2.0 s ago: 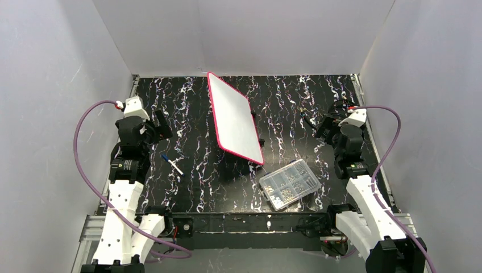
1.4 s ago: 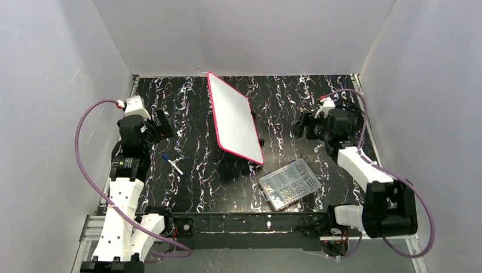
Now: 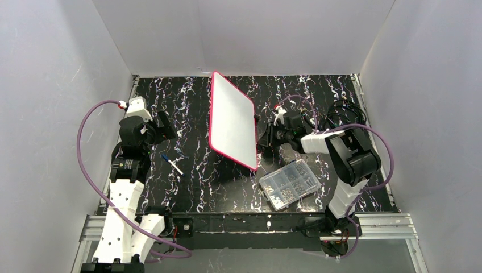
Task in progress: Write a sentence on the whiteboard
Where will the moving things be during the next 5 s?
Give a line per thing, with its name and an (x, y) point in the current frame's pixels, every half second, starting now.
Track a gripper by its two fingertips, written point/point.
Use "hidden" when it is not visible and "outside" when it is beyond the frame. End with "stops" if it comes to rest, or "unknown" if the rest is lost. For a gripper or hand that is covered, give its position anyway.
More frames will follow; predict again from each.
pink-framed whiteboard: (233, 121) (227, 125) (227, 125) (227, 125) (227, 125) (229, 123) (252, 118) (266, 117) stops
robot's left gripper: (148, 130)/(171, 123) (148, 130)/(170, 123) (144, 132)/(166, 123) (144, 132)/(167, 123) (144, 132)/(167, 124) (144, 132)/(167, 124) (143, 132)/(166, 124) (144, 133)/(166, 124) (146, 146)/(168, 136) (160, 166)/(172, 157) (166, 166)/(172, 160)
robot's right gripper: (257, 142)/(261, 142) (251, 152)/(256, 151) (254, 160)/(259, 155) (248, 160)/(255, 153) (245, 159)/(249, 155) (242, 159)/(243, 158) (250, 155)/(251, 155) (256, 153)/(258, 153) (249, 149)/(260, 148) (249, 143)/(262, 140) (252, 143)/(267, 138)

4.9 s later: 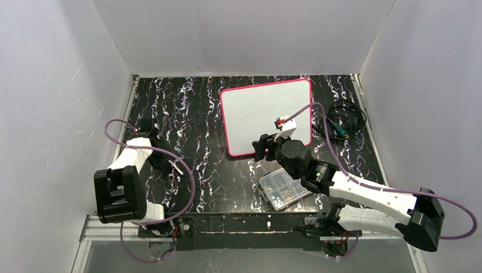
white marker pen: (174, 166) (174, 165) (179, 163) (191, 160) (199, 161) (203, 161) (220, 155) (233, 169) (245, 190) (247, 190) (250, 185)
blue marker cap: hidden hidden (174, 154) (183, 151) (191, 153) (195, 153) (211, 148) (224, 165) (235, 188) (236, 191) (238, 187)
robot's left gripper: (166, 167)/(173, 162) (167, 164)/(171, 161) (177, 158)/(177, 158) (187, 153)/(188, 153) (195, 154)/(195, 154) (195, 160)/(197, 157) (194, 144)/(206, 138) (223, 163)/(231, 178) (235, 187)/(237, 200) (241, 197)/(241, 198) (241, 192)/(241, 193)
robot's right gripper: (253, 142)/(268, 138) (252, 146)/(267, 141) (244, 152)/(258, 145) (222, 167)/(235, 159) (205, 174)/(212, 168) (203, 171)/(203, 171) (221, 166)/(222, 166) (251, 181)/(251, 181) (257, 197)/(258, 196) (257, 197)/(258, 197) (257, 192)/(263, 187)

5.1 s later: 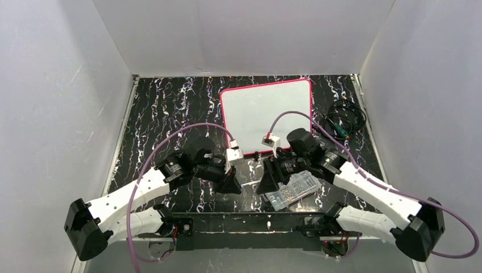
white marker pen: (251, 183) (250, 184) (251, 178) (251, 177) (251, 176) (257, 161) (267, 151) (274, 147) (276, 143) (267, 134) (254, 119)
blue marker cap: (239, 186) (239, 187) (240, 182) (240, 180) (241, 180) (238, 178) hidden hidden (211, 179) stops
robot's left gripper: (241, 192)/(242, 192) (242, 193)/(242, 194) (243, 188)/(243, 189) (243, 186)/(243, 187) (243, 185)/(243, 186) (242, 180)/(242, 180) (227, 165)/(227, 166) (208, 166)/(209, 166) (202, 168)/(214, 167) (214, 123)/(224, 123) (225, 116)/(228, 116)
robot's right gripper: (256, 191)/(263, 185) (253, 181)/(259, 178) (252, 175)/(255, 173) (251, 175)/(252, 174) (251, 174)/(252, 173) (263, 155)/(264, 155) (274, 146)/(275, 145) (276, 144)/(278, 143) (278, 141)/(279, 141) (269, 132)/(271, 131) (255, 117)/(257, 117)

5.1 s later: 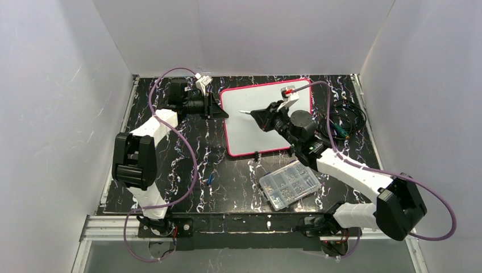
white marker pen: (251, 114) (241, 108) (242, 106) (242, 105) (239, 106) (238, 112) (239, 113) (239, 111) stops
robot's right gripper: (252, 112)/(254, 111) (242, 105)/(244, 105) (245, 101)/(247, 101) (244, 103)/(246, 103) (239, 104)/(241, 103) (237, 113)/(239, 112) (240, 111)/(242, 111) (239, 108)/(241, 107) stops

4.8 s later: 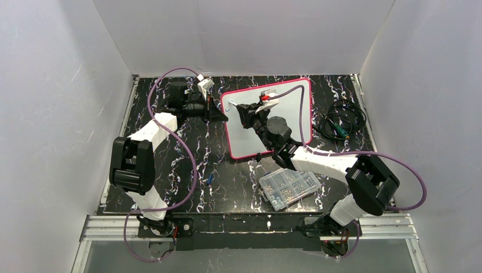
white marker pen: (239, 107) (236, 112) (235, 117) (240, 115) (240, 115) (241, 111) (243, 111) (245, 116) (247, 114) (246, 110) (247, 115)
robot's right gripper: (239, 105)/(241, 104) (237, 109)/(240, 108) (236, 114)/(238, 114) (242, 113)/(245, 113) (241, 113)/(243, 112) (242, 109)/(244, 109) (244, 109)/(246, 109) (244, 118)/(246, 118) (249, 111)/(251, 111) (248, 108)/(250, 108) (247, 113)/(249, 113)

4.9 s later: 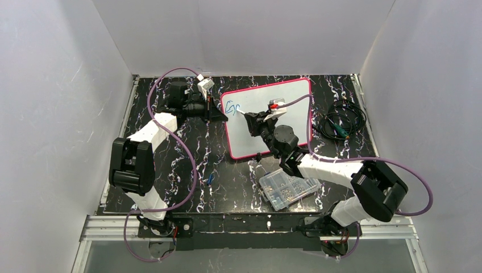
white marker pen: (246, 115) (249, 114) (252, 111) (250, 113) (251, 114) (252, 113) (252, 112) (256, 110) (256, 111) stops
robot's right gripper: (247, 113)/(249, 113) (249, 112)/(251, 111) (252, 109)/(254, 108) (250, 111)/(252, 110) (252, 113)/(254, 112) (253, 111)/(255, 110) (251, 110)/(254, 110) (257, 107)/(259, 107) (256, 109)/(258, 109) (254, 113)/(256, 112) (255, 114)/(258, 113)

